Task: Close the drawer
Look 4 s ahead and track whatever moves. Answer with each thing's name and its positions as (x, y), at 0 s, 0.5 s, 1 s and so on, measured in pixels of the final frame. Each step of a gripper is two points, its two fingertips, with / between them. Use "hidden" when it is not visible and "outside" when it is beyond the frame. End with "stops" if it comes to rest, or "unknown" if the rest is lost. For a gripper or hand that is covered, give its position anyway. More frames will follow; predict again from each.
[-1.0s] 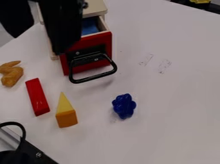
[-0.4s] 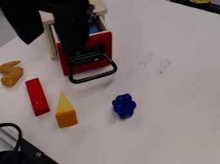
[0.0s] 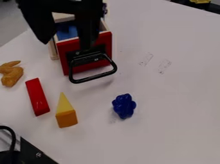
red-fronted wooden drawer with black handle: (81, 45) (81, 45) (81, 45) (81, 45) (81, 45) (79, 42) (77, 38) (75, 33) (74, 28)
black robot gripper: (45, 43)/(86, 50) (64, 50)/(101, 53) (71, 63)/(103, 61) (69, 68)/(97, 66) (73, 65)/(100, 61) (71, 61)/(99, 56) (70, 55)/(97, 50) (68, 46)/(95, 42) (66, 38)/(93, 35)

